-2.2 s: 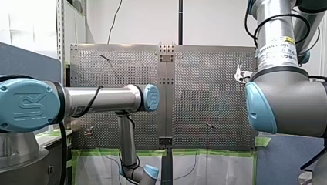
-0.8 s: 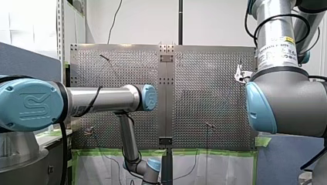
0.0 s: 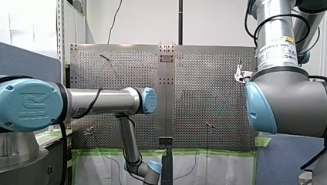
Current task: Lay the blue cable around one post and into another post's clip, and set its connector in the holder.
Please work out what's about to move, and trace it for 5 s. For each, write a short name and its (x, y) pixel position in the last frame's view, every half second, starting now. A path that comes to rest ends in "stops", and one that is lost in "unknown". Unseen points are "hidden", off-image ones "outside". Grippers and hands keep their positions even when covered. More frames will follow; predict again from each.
blue cable: (153, 172) (153, 172) (153, 172) (153, 172) (153, 172) (154, 171) (154, 170) (156, 168) (157, 167) (158, 164) (158, 159)
robot's left gripper: outside outside outside outside outside outside outside (165, 179) (172, 179) (165, 174) (164, 160)

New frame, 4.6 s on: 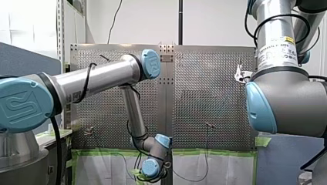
blue cable: (158, 163) (158, 158) (157, 152) (155, 144) (154, 137) (153, 130) (152, 124) (151, 117) (150, 110) (149, 104) (149, 101)
robot's left gripper: (165, 172) (163, 157) (160, 143) (150, 129) (146, 117) (145, 109) (147, 92) (144, 81) (134, 68) (130, 57) (127, 51)

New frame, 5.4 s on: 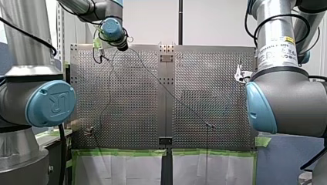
blue cable: (148, 100) (146, 99) (147, 100) (146, 101) (145, 100) (143, 101) (142, 101) stops
robot's left gripper: (125, 47) (121, 45) (122, 48) (121, 47) (114, 45) (104, 51) (97, 50) (99, 47) (98, 49) (97, 47) (96, 49)

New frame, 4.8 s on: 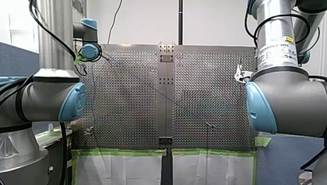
robot's left gripper: (97, 49) (95, 55) (93, 54) (92, 62) (92, 63) (97, 65) stops

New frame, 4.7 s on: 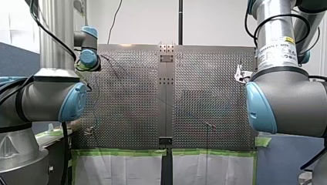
robot's left gripper: (97, 67) (95, 65) (92, 47) (93, 49) (97, 47) (102, 49) stops

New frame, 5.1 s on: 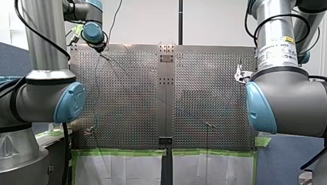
robot's left gripper: (102, 48) (102, 48) (102, 48) (103, 50) (114, 51) (120, 70) (123, 89) (132, 101) (147, 110) (152, 119) (152, 124)

